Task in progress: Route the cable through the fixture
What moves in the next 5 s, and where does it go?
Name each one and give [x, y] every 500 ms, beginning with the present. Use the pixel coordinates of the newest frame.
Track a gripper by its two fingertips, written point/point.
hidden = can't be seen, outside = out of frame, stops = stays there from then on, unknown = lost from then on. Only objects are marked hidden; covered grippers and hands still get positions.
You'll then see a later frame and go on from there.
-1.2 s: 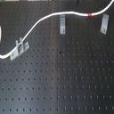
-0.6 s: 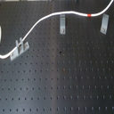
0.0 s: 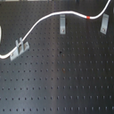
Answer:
white cable: [50, 15] [51, 14] [53, 12] [54, 11] [53, 9] [52, 8] [51, 6] [51, 5] [50, 3] [50, 2] [49, 2]
robot gripper: outside outside outside [106, 7]/[106, 3] [103, 9]/[104, 4] [101, 11]/[102, 6] [99, 13]/[100, 8] [97, 15]/[98, 10] [95, 16]/[97, 12] [89, 19]/[90, 15] [83, 21]/[84, 17]

